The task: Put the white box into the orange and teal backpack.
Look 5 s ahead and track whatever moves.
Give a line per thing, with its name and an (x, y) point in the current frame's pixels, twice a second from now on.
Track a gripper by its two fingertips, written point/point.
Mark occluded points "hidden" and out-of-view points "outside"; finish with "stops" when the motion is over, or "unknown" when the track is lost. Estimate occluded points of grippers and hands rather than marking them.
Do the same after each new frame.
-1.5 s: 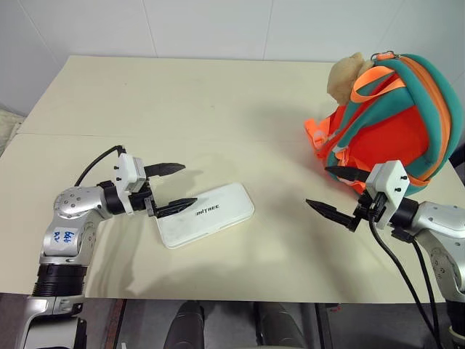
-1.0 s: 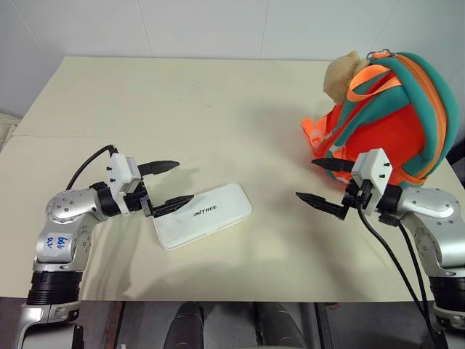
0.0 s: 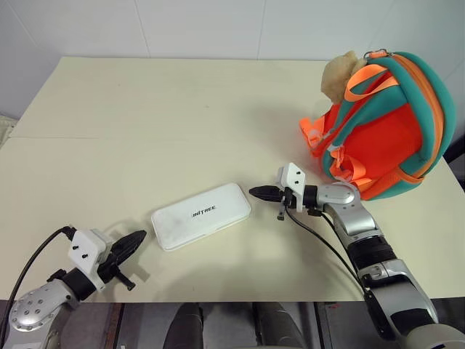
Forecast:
white box: (203, 217) (203, 217) (203, 217) (208, 213) (217, 214) (232, 214) (232, 214) (232, 214) (234, 215) (239, 216) (244, 216)
left gripper: (144, 231)/(146, 233) (145, 226)/(147, 227) (146, 221)/(149, 222) (158, 216)/(161, 217) (168, 210)/(170, 212) (184, 205)/(186, 207) (174, 202)/(181, 205) (165, 199)/(176, 203) (173, 205)/(183, 205) (185, 207)/(195, 203) (198, 210)/(207, 202)
right gripper: (250, 190)/(248, 192) (255, 194)/(253, 196) (260, 198)/(258, 201) (255, 198)/(254, 200) (265, 212)/(264, 214) (280, 214)/(279, 217) (288, 209)/(284, 218) (296, 204)/(288, 219) (292, 206)/(284, 225) (286, 210)/(276, 231) (279, 215)/(269, 237)

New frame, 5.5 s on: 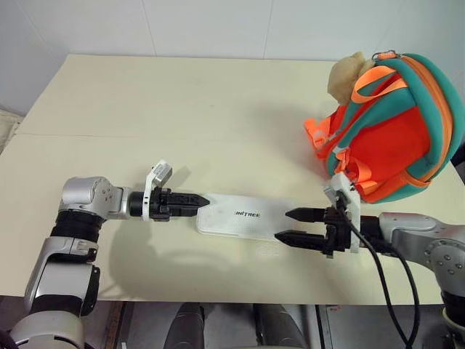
white box: (246, 217) (245, 217) (243, 219) (235, 217) (229, 218) (228, 214) (217, 202) (211, 196) (209, 192) (208, 188) (188, 165)
orange and teal backpack: (388, 127) (388, 127) (388, 127) (388, 127) (388, 127) (388, 127) (388, 127) (385, 125) (378, 120) (371, 114) (341, 130)
tan plush keychain: (344, 78) (344, 78) (344, 78) (344, 78) (344, 78) (344, 78) (344, 78) (342, 76) (335, 72) (328, 68) (292, 98)
left gripper: (202, 212)/(210, 202) (201, 213)/(211, 204) (203, 214)/(213, 206) (209, 212)/(219, 207) (211, 214)/(220, 212) (208, 214)/(215, 212) (197, 205)/(205, 202) (192, 201)/(199, 198) (191, 198)/(198, 195) (190, 196)/(198, 192) (169, 179)/(175, 174)
right gripper: (285, 214)/(274, 235) (302, 215)/(288, 229) (291, 216)/(278, 228) (283, 217)/(270, 230) (277, 211)/(264, 225) (276, 208)/(263, 222) (336, 179)/(310, 193) (366, 157)/(333, 166) (336, 135)/(314, 139) (306, 114)/(294, 112) (289, 145)/(278, 146)

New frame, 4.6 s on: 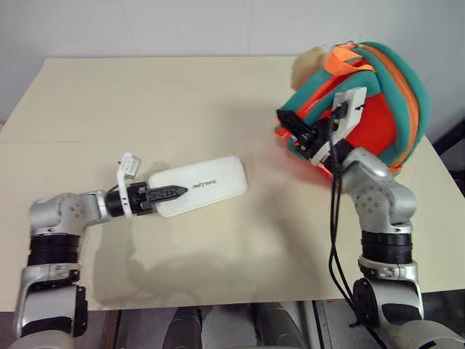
white box: (198, 186) (186, 160) (174, 134) (175, 122) (190, 149) (245, 142) hidden hidden hidden hidden hidden
orange and teal backpack: (360, 111) (336, 134) (313, 157) (299, 169) (299, 169) (300, 169) (304, 171) (307, 172) (302, 169) stops
tan plush keychain: (310, 70) (287, 105) (264, 140) (250, 159) (248, 158) (248, 163) (247, 159) (247, 158) (245, 152) (248, 152) (246, 157)
left gripper: (182, 193)/(188, 190) (165, 175)/(172, 170) (149, 157)/(156, 149) (150, 147)/(156, 140) (168, 161)/(174, 158) (217, 151)/(223, 148) (251, 148)/(257, 146) (267, 144)/(270, 148) (231, 118)/(224, 147) (237, 127)/(228, 160) (245, 141)/(240, 167)
right gripper: (290, 113)/(277, 111) (289, 153)/(278, 155) (288, 193)/(280, 200) (286, 215)/(278, 225) (282, 212)/(275, 222) (278, 210)/(270, 220) (275, 211)/(267, 220) (273, 212)/(264, 221) (273, 209)/(264, 218) (272, 206)/(264, 215) (271, 202)/(263, 211)

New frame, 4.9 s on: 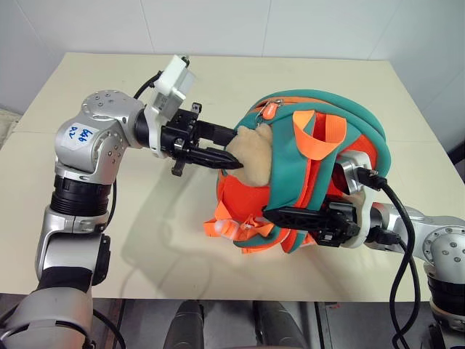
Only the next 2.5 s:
orange and teal backpack: (300, 168) (300, 161) (301, 153) (299, 145) (304, 159) (308, 180)
tan plush keychain: (249, 155) (236, 164) (222, 174) (209, 177) (227, 153) (209, 212)
left gripper: (248, 139)/(243, 166) (232, 151)/(229, 173) (216, 164)/(214, 180) (202, 167)/(201, 184) (190, 166)/(190, 198) (169, 167)/(170, 201)
right gripper: (271, 204)/(262, 214) (273, 194)/(264, 201) (274, 185)/(266, 189) (278, 174)/(270, 177) (331, 181)/(315, 209) (384, 178)/(368, 212)

